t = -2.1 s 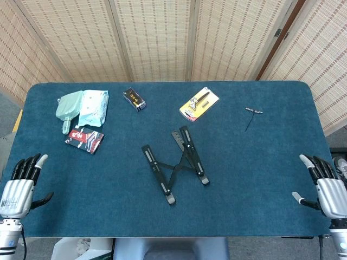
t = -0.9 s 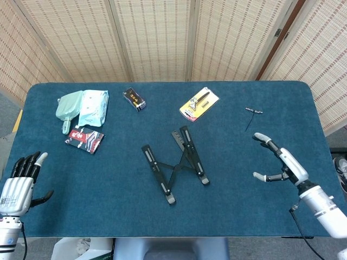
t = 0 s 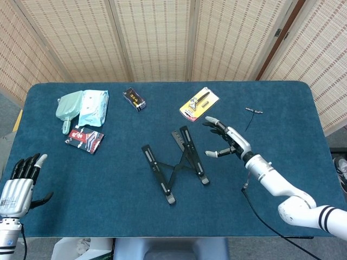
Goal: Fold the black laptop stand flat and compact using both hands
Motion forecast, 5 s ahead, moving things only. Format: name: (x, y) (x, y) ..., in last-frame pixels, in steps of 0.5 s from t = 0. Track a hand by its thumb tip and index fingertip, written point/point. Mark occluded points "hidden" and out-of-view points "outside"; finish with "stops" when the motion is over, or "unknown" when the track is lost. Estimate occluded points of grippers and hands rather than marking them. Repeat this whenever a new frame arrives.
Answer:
black folding laptop stand: (177, 164) (177, 164) (175, 169) (175, 175) (176, 178) (176, 178) (175, 178) (174, 178) (174, 178) (176, 179) (178, 180)
left hand: (53, 193)/(46, 155) (51, 193)/(46, 155) (53, 193)/(47, 156) (56, 193)/(51, 156) (59, 194)/(56, 156) (59, 194)/(56, 157) (58, 195)/(53, 158) (59, 196)/(55, 158) (61, 196)/(58, 158) (68, 196)/(67, 158) (84, 202)/(89, 164)
right hand: (206, 153)/(207, 118) (188, 148)/(188, 115) (184, 154)/(180, 121) (199, 174)/(189, 136) (215, 192)/(202, 152) (215, 196)/(201, 155) (213, 201)/(199, 159) (207, 195)/(194, 157) (207, 197)/(195, 162) (210, 198)/(198, 163) (217, 192)/(205, 152)

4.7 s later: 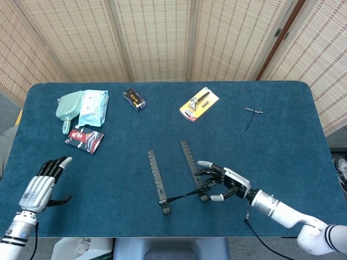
left hand: (71, 196)/(71, 158) (93, 206)/(101, 167) (113, 217)/(133, 184) (130, 219)/(154, 192) (138, 225)/(163, 201) (133, 216)/(156, 190) (116, 202)/(133, 171) (105, 194)/(119, 161) (107, 186)/(121, 154) (118, 178)/(133, 148) (129, 178)/(144, 147)
right hand: (211, 198)/(198, 162) (222, 188)/(210, 145) (229, 182)/(219, 136) (233, 181)/(224, 136) (236, 182)/(228, 137) (229, 185)/(221, 141) (212, 184)/(203, 143) (199, 169)/(195, 131) (200, 164)/(192, 126) (217, 178)/(196, 149) (215, 182)/(197, 152)

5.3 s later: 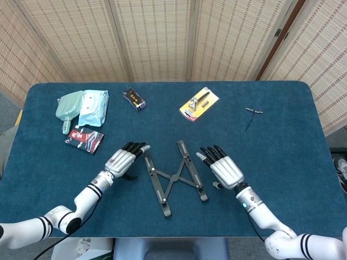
black folding laptop stand: (175, 178) (175, 178) (175, 178) (173, 178) (171, 177) stops
left hand: (136, 177)/(150, 147) (139, 177)/(152, 146) (142, 177)/(153, 146) (144, 177)/(155, 146) (145, 177)/(156, 146) (146, 177)/(156, 146) (149, 179)/(160, 148) (151, 180)/(161, 149) (140, 174)/(149, 142) (122, 171)/(128, 136) (120, 172)/(125, 138)
right hand: (214, 184)/(197, 154) (209, 185)/(193, 155) (205, 185)/(189, 157) (202, 184)/(185, 156) (198, 184)/(181, 156) (194, 184)/(178, 155) (189, 182)/(173, 153) (186, 180)/(170, 152) (189, 179)/(169, 153) (193, 179)/(163, 163) (183, 184)/(161, 175)

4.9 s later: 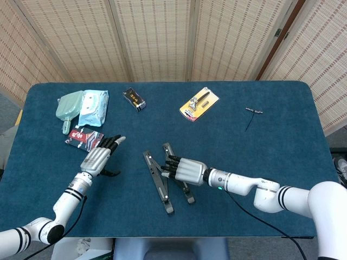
black folding laptop stand: (169, 177) (169, 177) (167, 178) (162, 178) (162, 178) (161, 178) (158, 178) (156, 177) stops
left hand: (120, 172)/(125, 138) (119, 173)/(124, 138) (118, 172)/(123, 138) (117, 173)/(121, 139) (116, 173)/(120, 139) (116, 173)/(119, 138) (116, 173)/(119, 138) (116, 174)/(119, 139) (117, 173)/(120, 139) (115, 171)/(118, 136) (93, 166)/(93, 132)
right hand: (184, 183)/(162, 174) (179, 186)/(158, 181) (178, 187)/(154, 186) (176, 188)/(149, 188) (176, 189)/(149, 190) (173, 189)/(146, 191) (169, 188)/(142, 191) (163, 189)/(139, 191) (162, 188)/(138, 187) (188, 180)/(158, 164) (250, 167)/(238, 133)

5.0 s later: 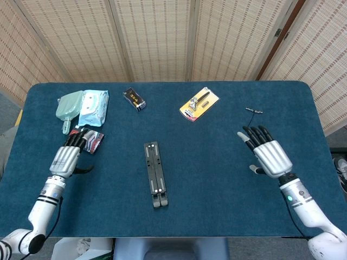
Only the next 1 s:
left hand: (93, 166)/(93, 132) (66, 172)/(57, 136) (61, 185)/(52, 148)
right hand: (250, 167)/(238, 133) (286, 183)/(284, 146) (291, 184)/(293, 146)

